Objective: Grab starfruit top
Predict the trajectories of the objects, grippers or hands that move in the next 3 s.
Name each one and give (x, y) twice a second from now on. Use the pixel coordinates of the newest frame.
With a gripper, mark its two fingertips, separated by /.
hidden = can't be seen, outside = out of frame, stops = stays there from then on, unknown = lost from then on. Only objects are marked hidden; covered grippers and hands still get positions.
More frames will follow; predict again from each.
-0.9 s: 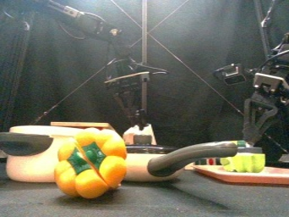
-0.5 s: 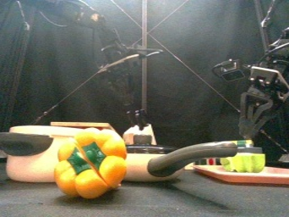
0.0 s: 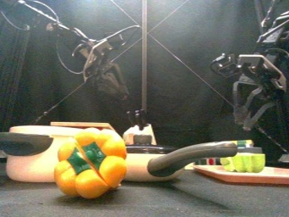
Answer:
left gripper: (123, 100)/(127, 96) (119, 100)/(123, 96) (115, 99)/(119, 95) (115, 96)/(118, 92) (114, 99)/(117, 95) (114, 102)/(117, 99) (114, 103)/(117, 100)
right gripper: (238, 124)/(247, 130) (238, 125)/(250, 130) (235, 127)/(250, 131) (222, 135)/(244, 139) (218, 152)/(242, 154) (221, 163)/(239, 164) (222, 163)/(236, 165)

